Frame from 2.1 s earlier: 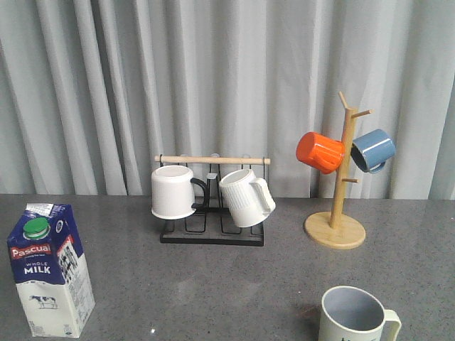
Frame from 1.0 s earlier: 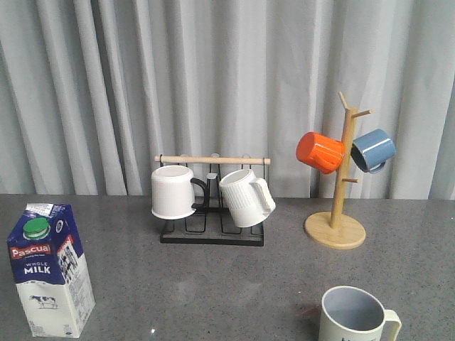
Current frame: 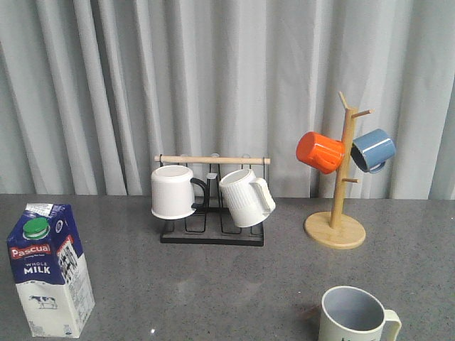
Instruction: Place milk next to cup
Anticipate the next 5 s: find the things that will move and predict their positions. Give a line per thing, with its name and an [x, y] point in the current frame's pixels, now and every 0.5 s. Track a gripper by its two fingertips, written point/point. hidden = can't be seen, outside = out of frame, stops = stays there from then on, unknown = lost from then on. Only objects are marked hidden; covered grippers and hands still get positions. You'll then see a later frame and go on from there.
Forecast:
white HOME mug: [356, 317] [356, 317] [356, 317] [355, 317] [352, 314] [327, 302] [251, 296] [244, 312] stops
robot's right gripper: outside outside outside outside [384, 339]/[394, 337] [359, 298]/[361, 298] [271, 307]/[273, 306] [267, 332]/[279, 325] [297, 333]/[317, 321] outside outside

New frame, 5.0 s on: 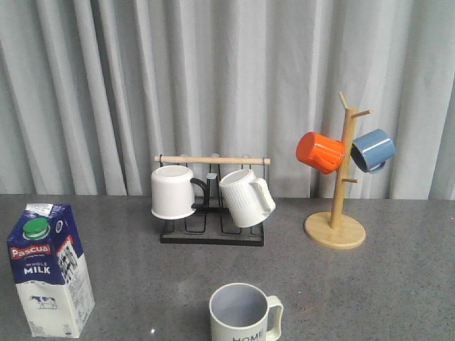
blue and white milk carton: [51, 271] [51, 271] [51, 271] [51, 271] [71, 261] [90, 252] [127, 229] [146, 263] [156, 278] [158, 286] [157, 290]
robot's left gripper: outside outside outside/[16, 172] [9, 217]/[50, 213] [28, 251]/[66, 247] [36, 254]/[62, 251] [103, 214]/[123, 206] [129, 244]/[152, 246] [147, 266]/[170, 273] [151, 268]/[174, 275] [148, 267]/[177, 274]

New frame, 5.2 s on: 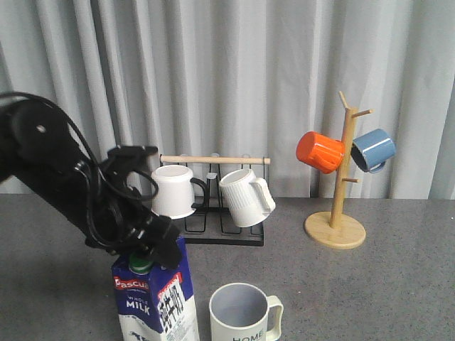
robot's left gripper: [145, 257]/[174, 265] [106, 193]/[116, 196] [16, 177]/[17, 177] outside outside outside outside outside stops

